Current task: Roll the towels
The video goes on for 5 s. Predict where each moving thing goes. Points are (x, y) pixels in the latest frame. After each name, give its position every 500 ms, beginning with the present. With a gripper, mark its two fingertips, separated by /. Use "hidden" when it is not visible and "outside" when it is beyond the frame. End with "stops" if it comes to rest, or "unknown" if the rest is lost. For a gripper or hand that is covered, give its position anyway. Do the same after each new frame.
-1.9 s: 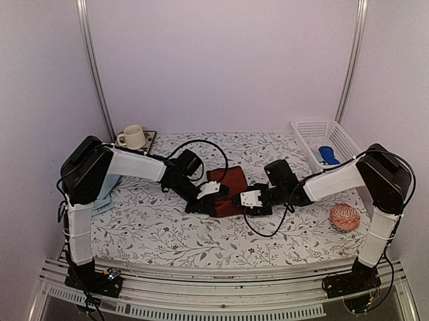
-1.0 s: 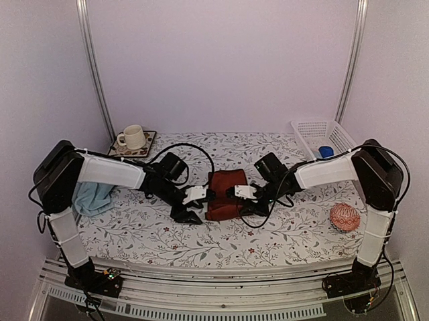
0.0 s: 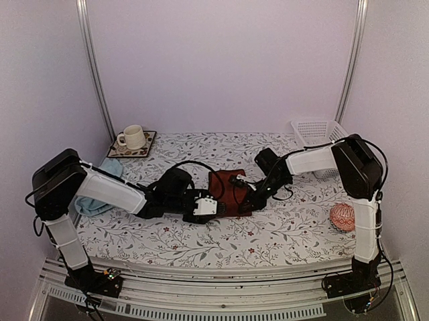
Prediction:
dark red towel: (229, 194) (230, 194) (230, 194) (230, 194) (231, 192) (231, 192) (229, 193) (229, 193) (229, 194) (226, 197) (227, 203)
robot's left gripper: (216, 200)/(214, 217) (218, 206)/(216, 220) (217, 207)/(216, 219) (217, 211)/(217, 212) (220, 211)/(220, 213) (219, 210)/(219, 211) (219, 211)/(218, 212) (218, 212)/(218, 213) (218, 212)/(218, 213) (214, 216)/(214, 217) (211, 218)/(210, 226)
robot's right gripper: (240, 212)/(240, 211) (240, 211)/(241, 210) (240, 211)/(241, 210) (240, 211)/(241, 210) (247, 209)/(252, 199) (249, 220)/(247, 196) (242, 217)/(239, 195) (241, 220)/(238, 198) (239, 212)/(238, 202) (234, 211)/(234, 208) (235, 223)/(234, 221)

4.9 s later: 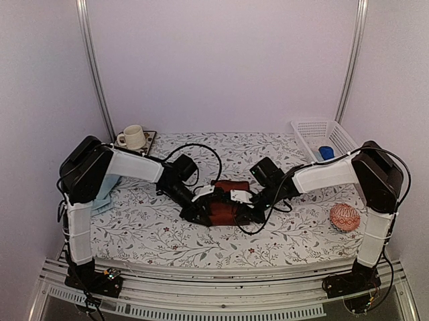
robot's left gripper: (212, 219)/(211, 226) (203, 209)/(204, 222) (200, 199)/(201, 215) (208, 202)/(208, 221) (216, 206)/(212, 224) (217, 209)/(214, 221) (217, 213)/(216, 216) (221, 211)/(220, 214) (220, 215)/(219, 217) (219, 212)/(219, 213) (219, 211)/(219, 212)
robot's right gripper: (235, 222)/(234, 220) (234, 224)/(234, 221) (236, 220)/(236, 218) (237, 216)/(238, 214) (237, 215)/(238, 214) (237, 215)/(238, 214) (237, 215)/(239, 212) (247, 210)/(251, 200) (254, 211)/(255, 191) (246, 223)/(242, 201) (240, 215)/(239, 206)

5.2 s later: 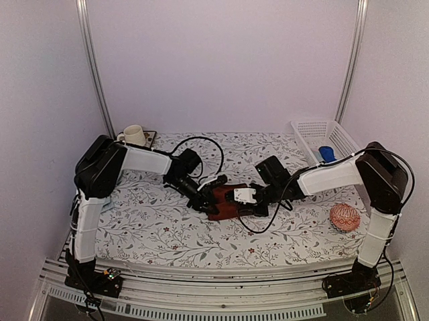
robot's left gripper: (218, 210)/(217, 213) (203, 197)/(204, 213) (216, 193)/(216, 214) (220, 194)/(219, 214) (221, 197)/(219, 214) (221, 204)/(220, 210) (221, 202)/(221, 204) (222, 207)/(221, 209) (226, 206)/(225, 207) (225, 205)/(225, 207) (217, 191)/(217, 206)
robot's right gripper: (238, 211)/(238, 208) (236, 213)/(236, 211) (234, 213)/(234, 211) (234, 211)/(234, 210) (235, 208)/(236, 208) (236, 208)/(236, 208) (241, 207)/(244, 202) (251, 207)/(253, 191) (235, 223)/(234, 203) (235, 210)/(236, 203) (236, 208)/(237, 205)

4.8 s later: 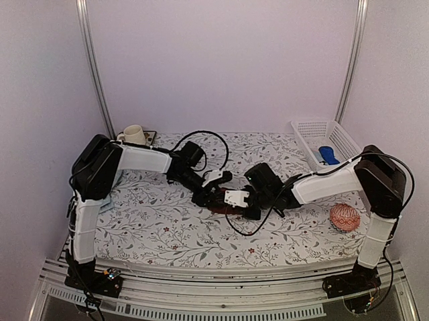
dark red towel: (230, 202) (232, 201) (233, 197) (236, 197) (237, 197) (237, 197) (237, 197) (237, 196) (237, 196) (238, 194) (254, 166)
robot's left gripper: (222, 198)/(221, 207) (209, 179)/(212, 199) (213, 178)/(216, 198) (226, 183)/(228, 200) (230, 190)/(231, 197) (231, 192)/(232, 198) (231, 191)/(232, 197) (229, 189)/(231, 195) (229, 189)/(231, 195) (227, 180)/(231, 196) (216, 142)/(229, 164)
robot's right gripper: (236, 209)/(236, 205) (237, 205)/(238, 202) (238, 199)/(239, 197) (240, 196)/(241, 196) (240, 195)/(242, 194) (244, 182)/(249, 181) (245, 186)/(251, 186) (238, 193)/(242, 195) (238, 196)/(242, 198) (239, 199)/(240, 199) (252, 171)/(253, 170)

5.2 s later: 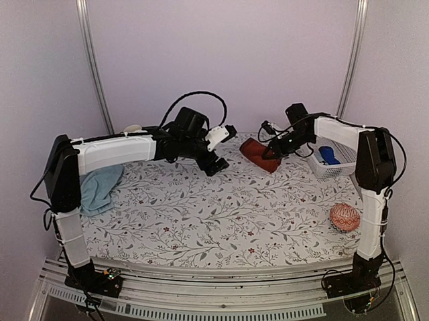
dark red towel: (260, 155) (310, 136) (337, 136) (342, 148) (343, 153) stops
robot's left gripper: (214, 145)/(228, 166) (213, 148)/(227, 168) (209, 148)/(223, 167) (208, 149)/(222, 167) (209, 154)/(223, 172) (209, 155)/(223, 173) (210, 153)/(224, 172) (196, 138)/(214, 152) (127, 162)/(149, 162) (106, 176)/(127, 176) (106, 184)/(116, 184)
robot's right gripper: (264, 158)/(266, 157) (324, 137)/(326, 137) (338, 139)/(341, 139) (343, 158)/(346, 157) (342, 161)/(346, 160) (339, 159)/(351, 155) (338, 140)/(358, 136) (329, 125)/(350, 125) (289, 119)/(307, 119) (270, 129)/(287, 127) (270, 128)/(287, 126)

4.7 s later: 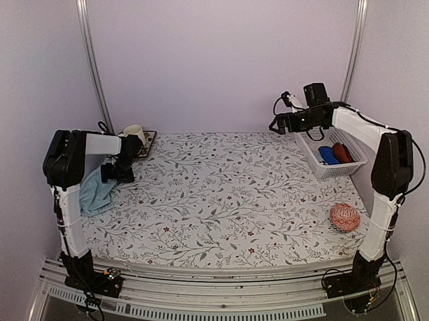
light blue towel: (99, 189) (99, 190) (156, 188) (202, 184) (210, 183) stops
robot's left gripper: (103, 181)/(122, 181) (114, 186)/(114, 186) (181, 174)/(181, 174) (215, 160)/(230, 167) (173, 174)/(192, 179) (163, 197)/(181, 200) (168, 203)/(177, 204) (173, 199)/(173, 199) (178, 179)/(178, 179) stops
robot's right gripper: (270, 128)/(287, 126) (270, 128)/(288, 126) (271, 129)/(289, 125) (269, 133)/(286, 129) (246, 162)/(257, 151) (245, 162)/(256, 150) (238, 182)/(245, 166) (214, 203)/(217, 184) (206, 213)/(209, 199) (202, 211)/(204, 199) (203, 210)/(205, 202)

